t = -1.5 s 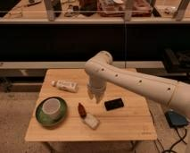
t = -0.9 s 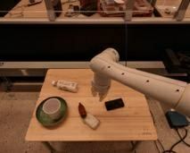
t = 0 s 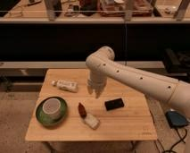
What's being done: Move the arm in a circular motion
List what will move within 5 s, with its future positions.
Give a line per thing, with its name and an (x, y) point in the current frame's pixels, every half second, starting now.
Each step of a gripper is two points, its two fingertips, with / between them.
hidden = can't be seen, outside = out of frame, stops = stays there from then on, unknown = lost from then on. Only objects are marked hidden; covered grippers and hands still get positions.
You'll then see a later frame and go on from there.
robot's right gripper: (99, 97)/(89, 91) (103, 98)/(92, 91) (106, 100)/(96, 93) (112, 101)/(101, 96) (106, 105)/(94, 100) (103, 105)/(92, 101) (93, 105)/(82, 101) (99, 98)/(88, 94) (103, 90)/(93, 87) (115, 92)/(104, 89) (124, 94)/(112, 91)

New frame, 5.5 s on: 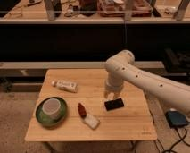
robot's right gripper: (116, 98)/(104, 96) (112, 102)/(100, 101) (110, 105)/(98, 105) (101, 100)/(89, 102) (102, 101)/(89, 102) (99, 94)/(88, 97) (101, 96)/(90, 99) (108, 92)/(97, 95) (105, 97)/(93, 100) (109, 97)/(98, 101) (103, 96)/(93, 101)

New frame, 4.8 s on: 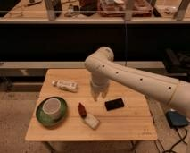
robot's right gripper: (105, 96)/(94, 100) (99, 98)/(88, 103) (105, 94)/(95, 100) (103, 97)/(93, 103) (112, 94)/(102, 100) (111, 98)/(102, 104) (108, 101)/(99, 108) (109, 101)/(100, 109) (107, 103)/(100, 112) (99, 102)/(93, 111) (95, 99)/(88, 108)

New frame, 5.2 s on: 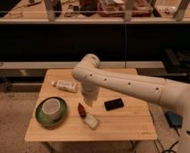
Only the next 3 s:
robot's right gripper: (97, 98)/(90, 107) (100, 96)/(93, 105) (101, 95)/(95, 103) (104, 93)/(98, 102) (109, 93)/(103, 101) (110, 96)/(105, 105) (107, 96)/(103, 106)

